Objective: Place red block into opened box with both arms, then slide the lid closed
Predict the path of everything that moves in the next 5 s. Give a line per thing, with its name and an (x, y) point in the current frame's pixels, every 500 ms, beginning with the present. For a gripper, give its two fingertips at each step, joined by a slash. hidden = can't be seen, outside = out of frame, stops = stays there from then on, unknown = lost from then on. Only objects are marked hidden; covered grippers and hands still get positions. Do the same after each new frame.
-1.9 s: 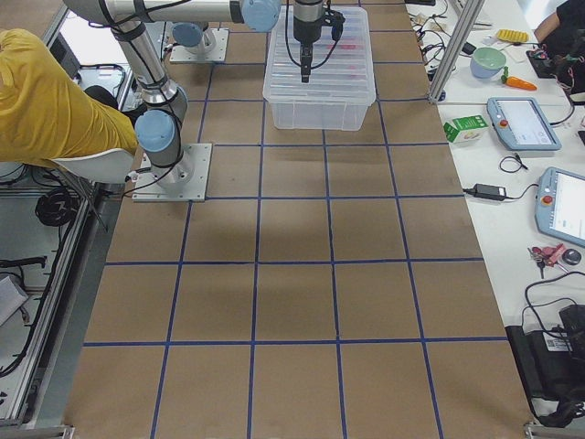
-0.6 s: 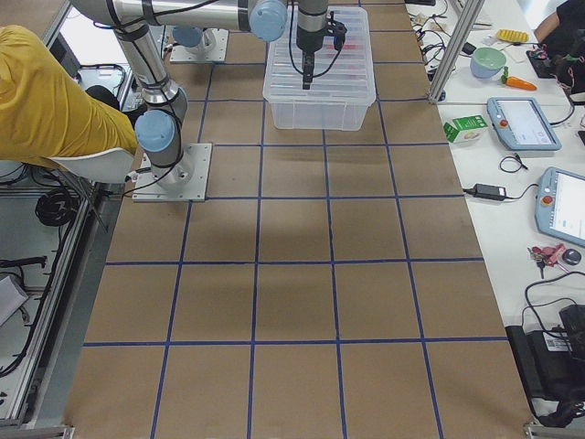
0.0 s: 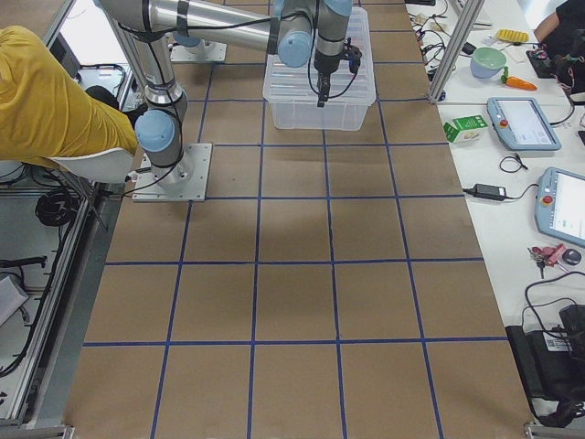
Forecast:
clear plastic box lid: (320, 52) (320, 52) (320, 52) (320, 53) (321, 57) (322, 61) (323, 65) (322, 70) (322, 74) (322, 79) (322, 81)
robot's left gripper: outside outside outside outside outside outside outside outside outside outside (319, 4)/(328, 10)
robot's right gripper: (320, 88)/(321, 106) (321, 95)/(321, 114) (320, 98)/(321, 116) (321, 100)/(322, 118) (323, 106)/(325, 124) (324, 109)/(327, 128) (326, 114)/(328, 134) (327, 120)/(330, 140) (328, 126)/(331, 147) (327, 131)/(332, 152) (327, 137)/(331, 158)

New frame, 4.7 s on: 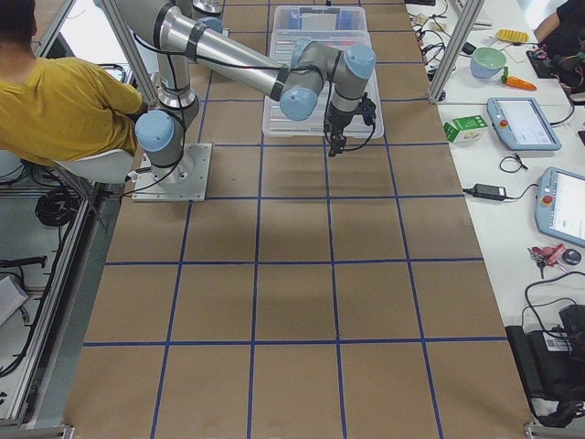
robot's left gripper: outside/(328, 5) (317, 9)/(326, 16) (313, 17)/(323, 23) (317, 21)/(321, 23) (319, 1)/(323, 4) outside (311, 8)/(312, 12) (308, 28)/(309, 32) (306, 36)/(307, 40) (308, 41)/(308, 45) (306, 45)/(307, 49)
robot's right gripper: (327, 134)/(332, 155) (327, 137)/(331, 159) (330, 127)/(333, 149) (322, 100)/(322, 121) (316, 93)/(316, 113) (315, 87)/(315, 108) stops

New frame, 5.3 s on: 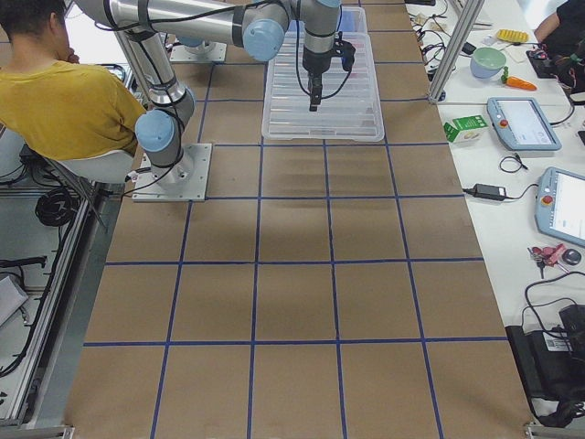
clear plastic box lid: (322, 83) (322, 83) (322, 83) (322, 83) (322, 83) (322, 83) (322, 82) (322, 79) (322, 71) (322, 63) (321, 59)
robot's left gripper: (307, 44)/(307, 50) (312, 28)/(312, 40) outside/(313, 5) outside outside outside stops
robot's right gripper: (312, 90)/(313, 110) (312, 92)/(314, 112) (316, 100)/(316, 120) (318, 121)/(319, 143) (320, 137)/(321, 160) (318, 146)/(319, 168) (316, 146)/(317, 169) (317, 141)/(318, 163) (319, 132)/(320, 153) (318, 119)/(319, 139) (317, 111)/(317, 130)

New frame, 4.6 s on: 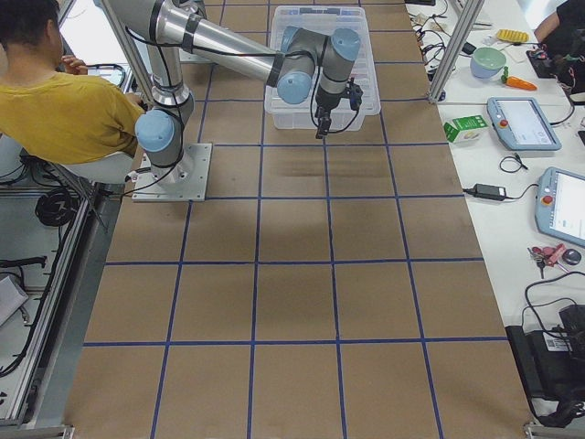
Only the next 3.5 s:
robot's right gripper: (318, 117)/(319, 137) (316, 111)/(317, 130) (316, 107)/(317, 126) (316, 106)/(318, 125) (323, 94)/(325, 113) (314, 74)/(313, 93) (307, 69)/(307, 88) (305, 70)/(304, 89)

